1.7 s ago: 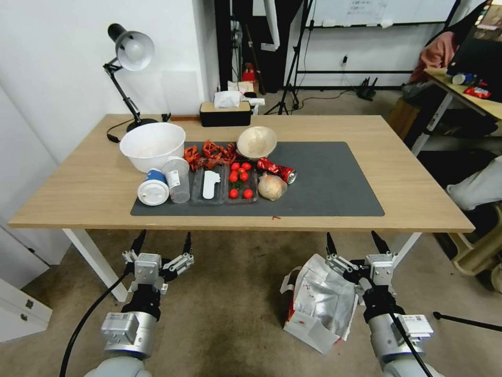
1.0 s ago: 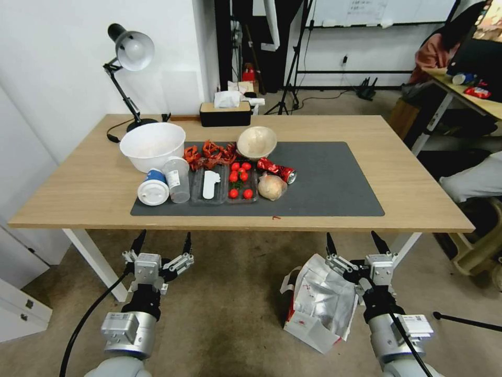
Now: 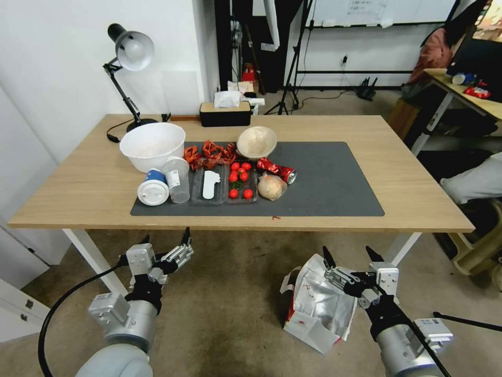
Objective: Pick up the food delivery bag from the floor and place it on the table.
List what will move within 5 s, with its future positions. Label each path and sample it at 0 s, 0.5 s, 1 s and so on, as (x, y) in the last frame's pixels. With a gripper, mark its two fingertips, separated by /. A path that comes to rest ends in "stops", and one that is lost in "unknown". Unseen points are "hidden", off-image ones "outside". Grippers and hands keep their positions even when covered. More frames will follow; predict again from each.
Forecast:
white and red food delivery bag: (321, 304) (321, 304) (321, 303) (322, 301) (323, 299) (324, 298) (325, 295) (326, 293) (327, 291) (329, 289) (331, 287)

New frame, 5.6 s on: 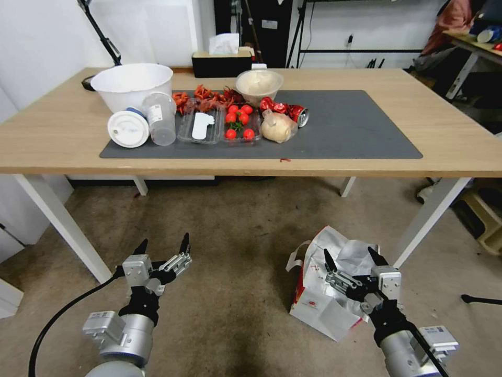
white and red food delivery bag: (333, 284) (335, 282) (336, 280) (339, 277) (340, 275) (342, 272) (344, 268) (345, 265) stops
robot's right gripper: (369, 249)/(326, 250) (369, 249)/(327, 251) (370, 249)/(327, 251) (370, 248)/(327, 250) (371, 249)/(328, 251) (371, 249)/(328, 251) (372, 249)/(329, 251) (371, 249)/(328, 251) (371, 249)/(328, 252) (397, 235)/(354, 237) (432, 237)/(391, 234)

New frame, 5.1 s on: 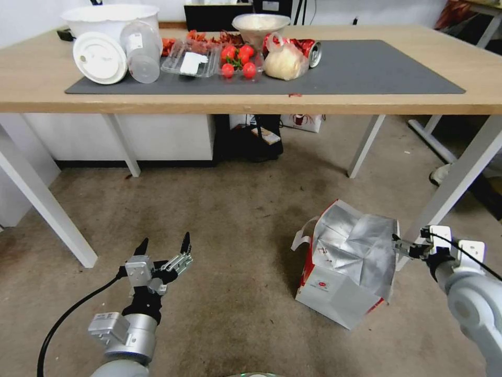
white and red food delivery bag: (345, 264) (345, 264) (345, 264) (346, 265) (346, 265) (346, 264) (342, 272) (344, 294) (338, 300) (340, 303) (342, 308)
robot's right gripper: (434, 241)/(394, 236) (417, 249)/(380, 247) (406, 255)/(371, 253) (402, 259)/(371, 256) (392, 256)/(381, 255) (378, 243)/(378, 243) (353, 221)/(353, 221) (343, 237)/(343, 238) (340, 243)/(340, 243) (341, 248)/(341, 248) (339, 255)/(339, 255)

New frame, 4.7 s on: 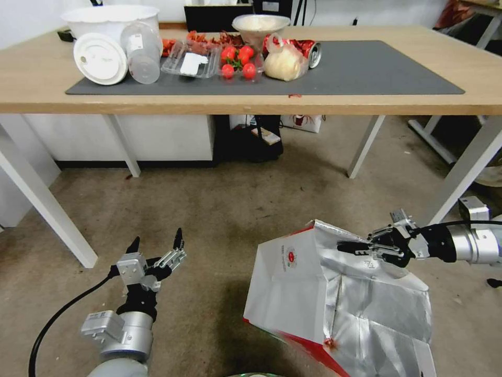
white and red food delivery bag: (341, 305) (343, 310) (342, 311) (341, 311) (341, 312) (341, 314) (340, 315) (340, 316) stops
robot's right gripper: (340, 249)/(340, 249) (340, 254)/(340, 254) (340, 255)/(340, 255) (340, 256)/(340, 256) (339, 258)/(339, 258) (339, 259)/(339, 259) (338, 261)/(338, 261) (338, 262)/(338, 262) stops

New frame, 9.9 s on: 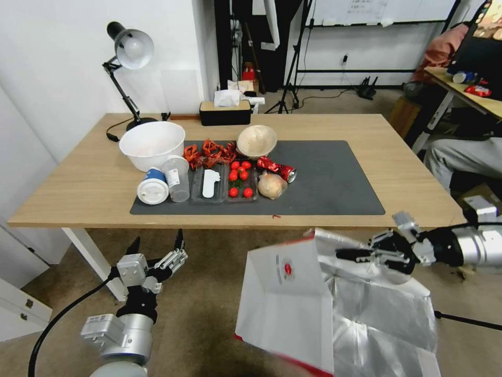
white and red food delivery bag: (339, 316) (320, 269) (315, 179) (322, 124) (345, 98) (364, 103) (371, 113) (371, 122) (370, 130) (370, 134) (369, 137)
robot's right gripper: (340, 255)/(340, 255) (342, 205)/(342, 205) (362, 119)/(362, 119) (381, 66)/(381, 66) (397, 61)/(397, 61) (410, 72)/(410, 72) (422, 79)/(422, 79) (422, 95)/(422, 94) (420, 107)/(420, 107) (420, 118)/(420, 118) (414, 120)/(414, 120)

